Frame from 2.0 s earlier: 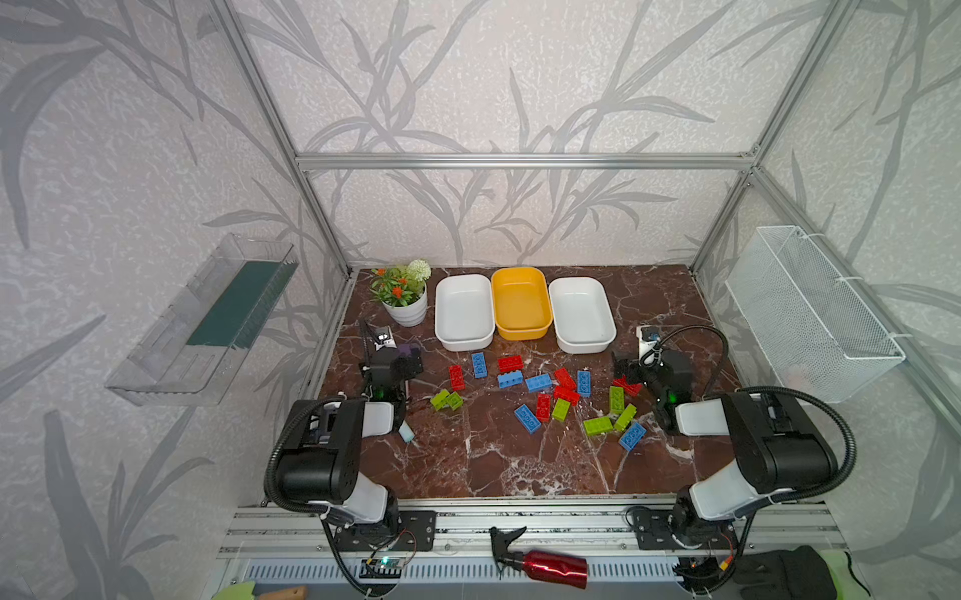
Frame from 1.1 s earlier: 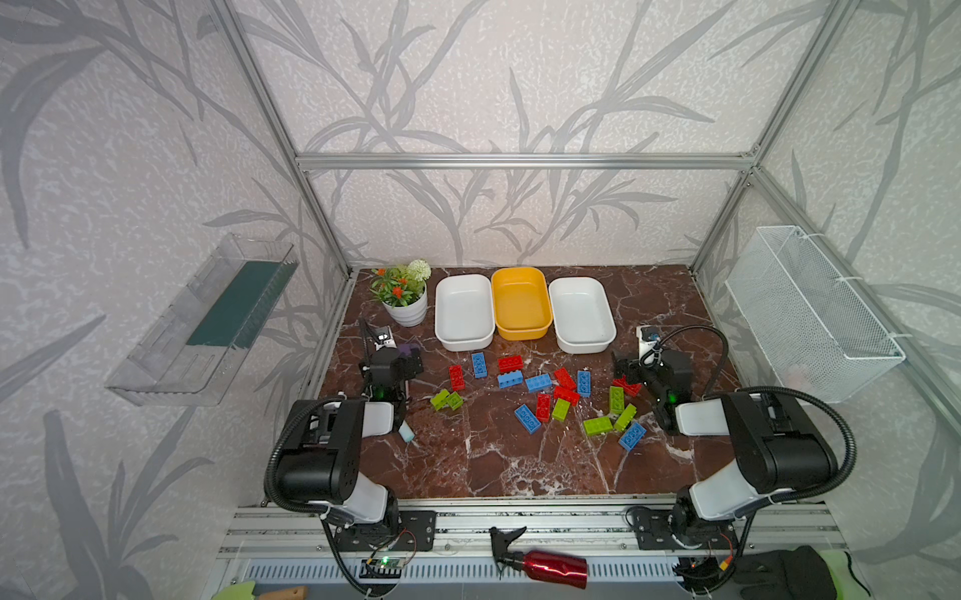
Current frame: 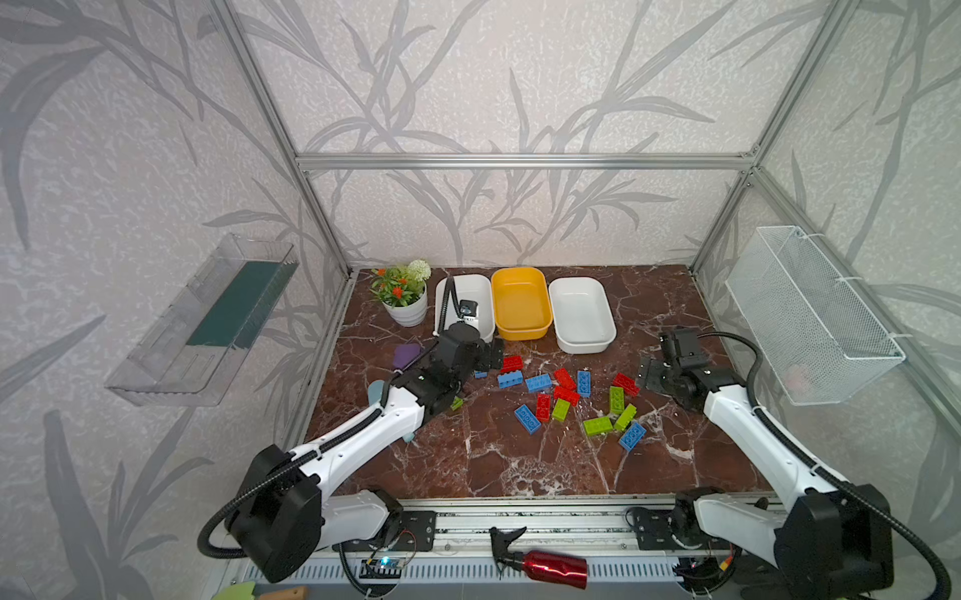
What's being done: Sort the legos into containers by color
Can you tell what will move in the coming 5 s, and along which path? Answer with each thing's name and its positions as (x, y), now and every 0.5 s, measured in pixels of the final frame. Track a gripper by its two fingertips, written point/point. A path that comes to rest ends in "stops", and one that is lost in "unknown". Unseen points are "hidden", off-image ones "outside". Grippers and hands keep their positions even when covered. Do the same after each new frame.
red lego brick: (626, 384) (626, 384) (626, 384) (626, 384) (626, 384) (626, 384) (624, 382) (621, 379) (614, 337) (588, 307) (578, 303)
robot's left gripper: (461, 332)/(500, 337) (517, 353)/(555, 370) (519, 351)/(557, 368) (509, 347)/(548, 365) (506, 347)/(544, 366) (508, 340)/(546, 358) (502, 334)/(541, 347) (501, 333)/(540, 345) (496, 326)/(536, 336) (464, 315)/(506, 319) (436, 319)/(479, 319)
robot's right gripper: (643, 373)/(685, 383) (638, 388)/(675, 402) (627, 394)/(663, 413) (614, 377)/(647, 394) (610, 378)/(635, 390) (610, 380)/(633, 391) (608, 382)/(632, 390) (606, 376)/(630, 383) (600, 329)/(624, 337) (576, 301)/(598, 307) (568, 301)/(589, 307)

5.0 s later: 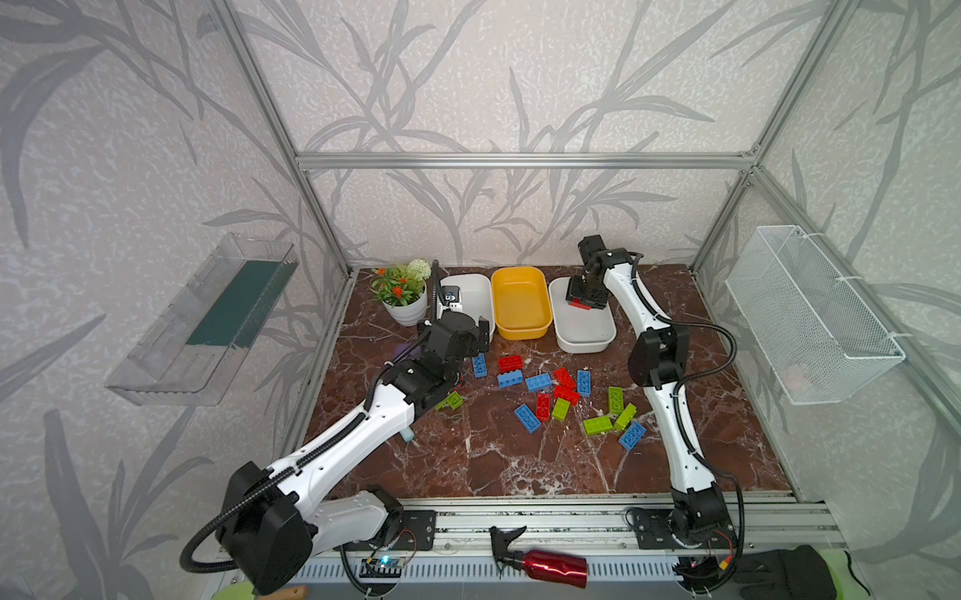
red lego brick: (563, 378) (563, 378) (563, 378) (563, 378) (563, 378) hidden hidden hidden hidden hidden (578, 300)
robot's left gripper: (438, 319)/(480, 320) (427, 323)/(471, 322) (451, 349)/(493, 353) (476, 381)/(517, 393) (464, 385)/(507, 394) (457, 386)/(500, 394) (449, 380)/(494, 388) (458, 342)/(501, 347) (468, 321)/(509, 327) (460, 313)/(501, 317) (451, 318)/(492, 319)
robot's right gripper: (568, 300)/(589, 306) (561, 287)/(586, 292) (555, 348)/(578, 347) (559, 375)/(580, 372) (559, 373)/(577, 370) (557, 387)/(573, 383) (564, 384)/(576, 381) (565, 326)/(577, 323) (563, 309)/(575, 308) (573, 300)/(584, 300) (566, 295)/(589, 296)

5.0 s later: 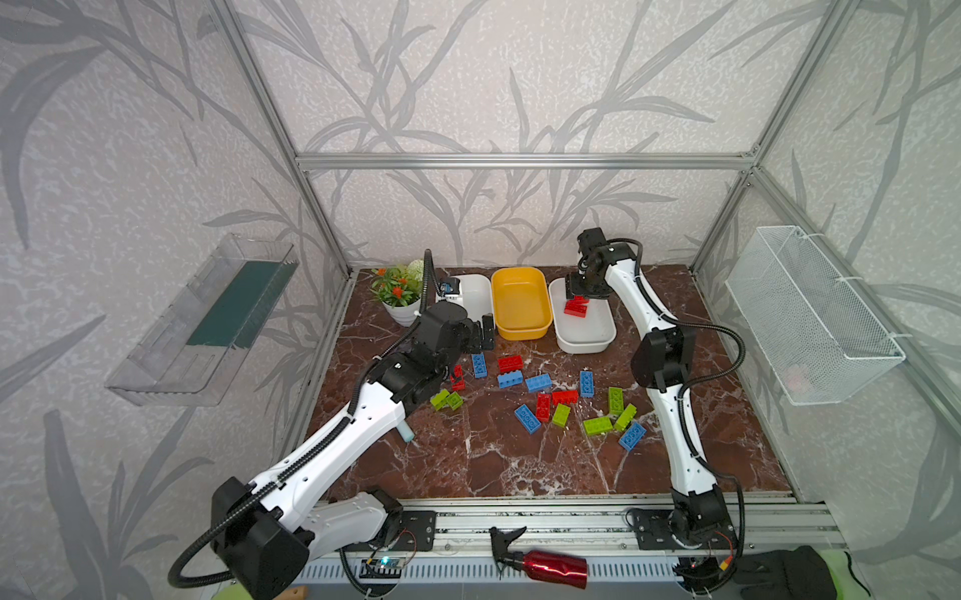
red lego brick: (565, 396) (565, 396) (565, 396) (565, 396) (565, 396) (566, 396) (570, 370) hidden (580, 324) (580, 324) hidden
robot's left gripper: (450, 316)/(492, 317) (484, 349)/(525, 352) (481, 389)/(524, 395) (452, 390)/(495, 393) (452, 382)/(496, 385) (454, 367)/(496, 367) (476, 348)/(517, 352) (470, 341)/(511, 345) (459, 335)/(501, 336) (462, 344)/(504, 344) (466, 385)/(507, 387)
robot's right gripper: (566, 295)/(589, 295) (566, 370)/(592, 366) (561, 398)/(590, 394) (553, 392)/(581, 389) (550, 392)/(577, 389) (558, 400)/(572, 398) (561, 375)/(573, 374) (576, 311)/(588, 312) (570, 304)/(591, 305) (571, 337)/(593, 334) (544, 396)/(565, 391)

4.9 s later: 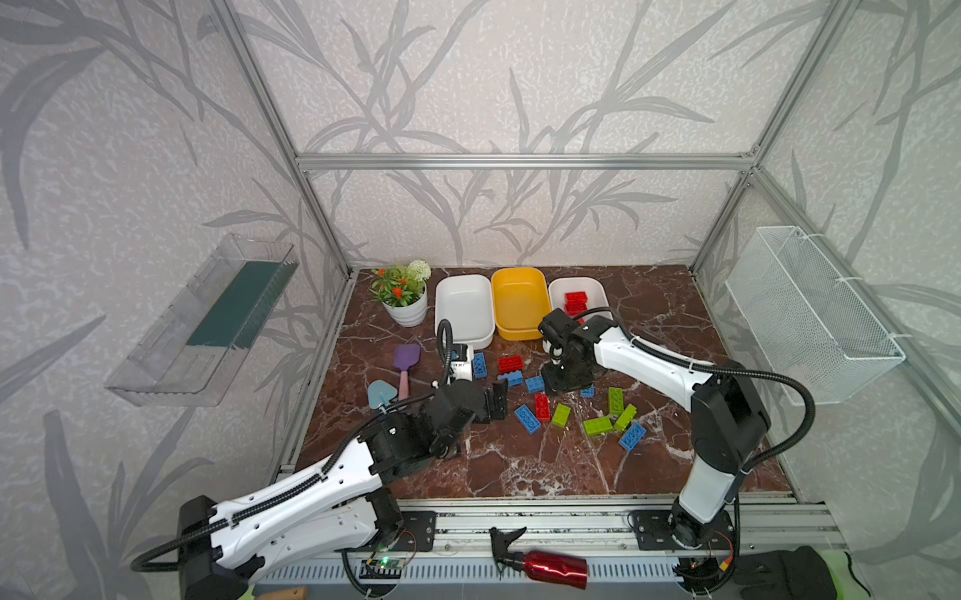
red lego brick: (542, 406) (542, 406) (542, 406) (550, 382) (590, 316) stops
robot's left gripper: (464, 380)/(506, 382) (464, 404)/(505, 406) (459, 404)/(500, 406) (459, 393)/(501, 397) (485, 351)/(527, 356) (494, 335)/(532, 339) (498, 345)/(533, 345) (491, 367)/(525, 362) (494, 363)/(527, 357) (494, 368)/(524, 363) (503, 363)/(520, 360)
robot's right gripper: (547, 392)/(568, 387) (536, 410)/(557, 405) (534, 414)/(551, 410) (539, 394)/(551, 391) (581, 317)/(593, 317) (581, 312)/(593, 312) (581, 321)/(613, 321) (594, 334)/(632, 337) stops

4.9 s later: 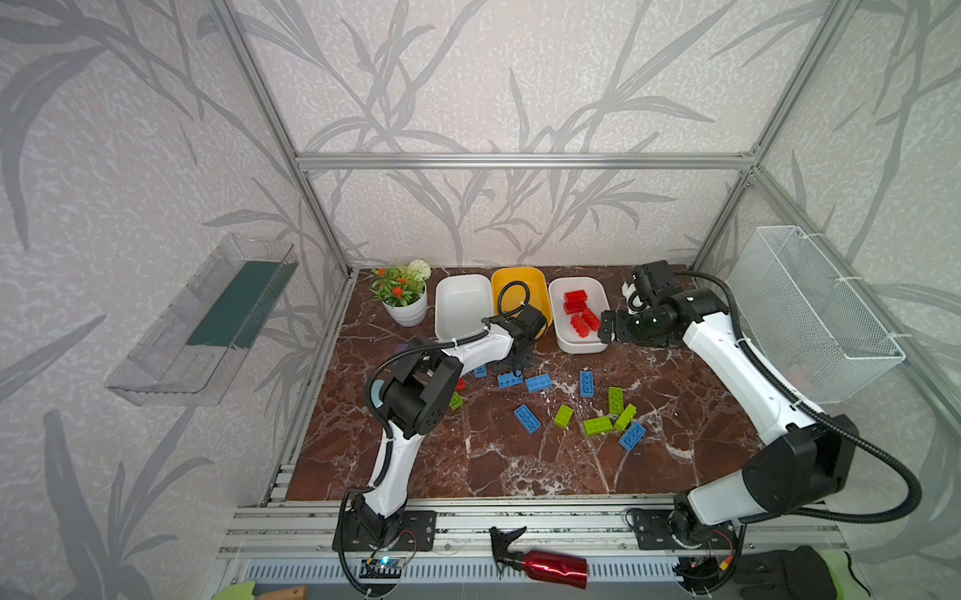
red lego brick: (456, 378) (456, 378) hidden (456, 378) (456, 378) (456, 378) hidden hidden (457, 377) (460, 359) (512, 328)
robot's left gripper: (502, 364)/(522, 360) (501, 358)/(521, 356) (545, 304)/(567, 301) (570, 315)/(592, 310) (566, 306)/(597, 298) (495, 342)/(529, 331) (437, 383)/(472, 371) (436, 380)/(464, 371) (449, 379)/(462, 375) (452, 364)/(463, 362) (509, 304)/(519, 301)
robot's right gripper: (598, 334)/(637, 337) (601, 336)/(640, 340) (622, 351)/(664, 358) (644, 369)/(689, 381) (643, 368)/(689, 379) (609, 359)/(650, 365) (557, 362)/(595, 358) (555, 358)/(593, 354) (561, 362)/(601, 358) (566, 360)/(605, 357) (585, 355)/(625, 355)

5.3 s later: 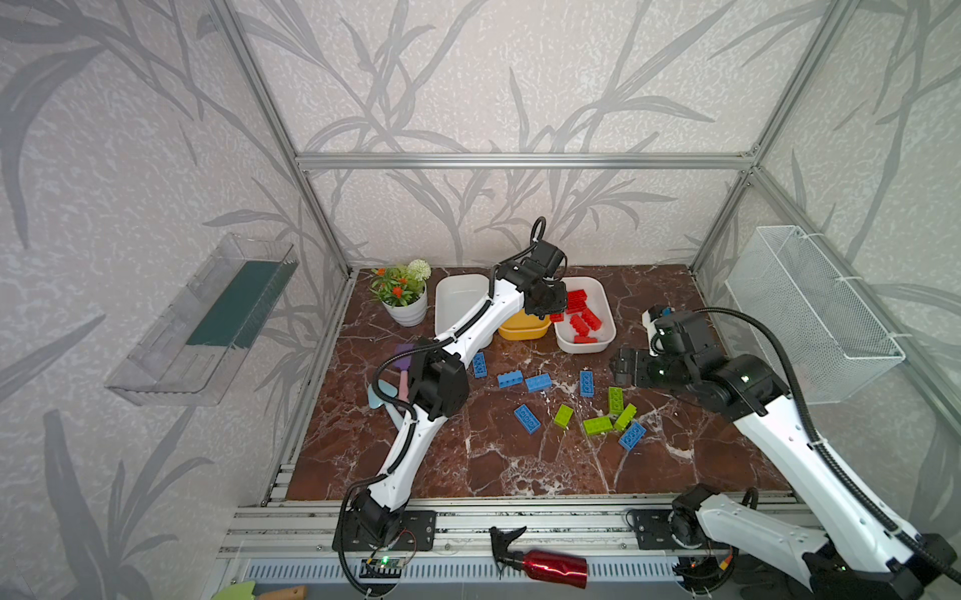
robot's left gripper: (553, 307)/(563, 305) (564, 315)/(574, 313) (561, 311)/(589, 303) (499, 333)/(529, 324) (467, 366)/(497, 360) (467, 365)/(491, 360) (475, 368)/(486, 366) (492, 355)/(502, 354) (514, 296)/(524, 295) (506, 285)/(525, 282) (500, 309)/(525, 304)
robot's right gripper: (611, 363)/(653, 365) (631, 386)/(675, 389) (636, 373)/(682, 380) (604, 370)/(649, 372) (562, 372)/(606, 370) (566, 369)/(611, 369) (580, 368)/(624, 368) (586, 365)/(630, 364) (621, 374)/(668, 378) (646, 379)/(696, 387) (631, 376)/(677, 381)

